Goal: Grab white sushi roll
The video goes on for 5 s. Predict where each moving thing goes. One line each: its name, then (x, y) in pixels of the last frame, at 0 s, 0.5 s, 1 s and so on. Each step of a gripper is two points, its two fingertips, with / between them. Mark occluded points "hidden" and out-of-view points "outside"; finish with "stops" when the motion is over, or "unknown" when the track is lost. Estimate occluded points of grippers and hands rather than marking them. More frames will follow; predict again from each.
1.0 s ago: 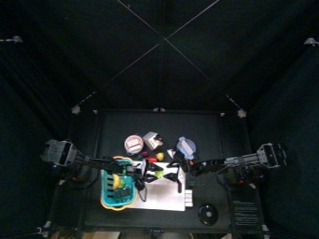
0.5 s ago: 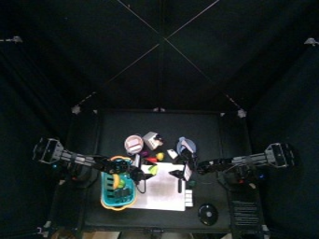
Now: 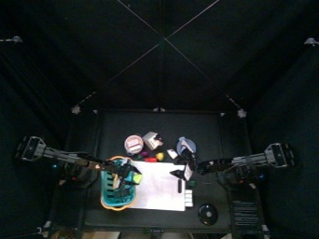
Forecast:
light green toy vegetable: (138, 178) (125, 180) stops
robot's left gripper: (142, 174)/(138, 185) (130, 174)/(125, 185) (129, 169)/(125, 181) (131, 165)/(128, 177) (141, 165)/(139, 177) (151, 167)/(148, 179) (154, 165)/(152, 177) (156, 153)/(156, 166) stops
robot's right gripper: (171, 173)/(174, 164) (171, 173)/(174, 165) (171, 173)/(174, 165) (170, 173)/(174, 164) (171, 172)/(174, 163) (172, 170)/(177, 162) (179, 179)/(186, 172) (187, 188)/(196, 182) (183, 199)/(193, 194) stops

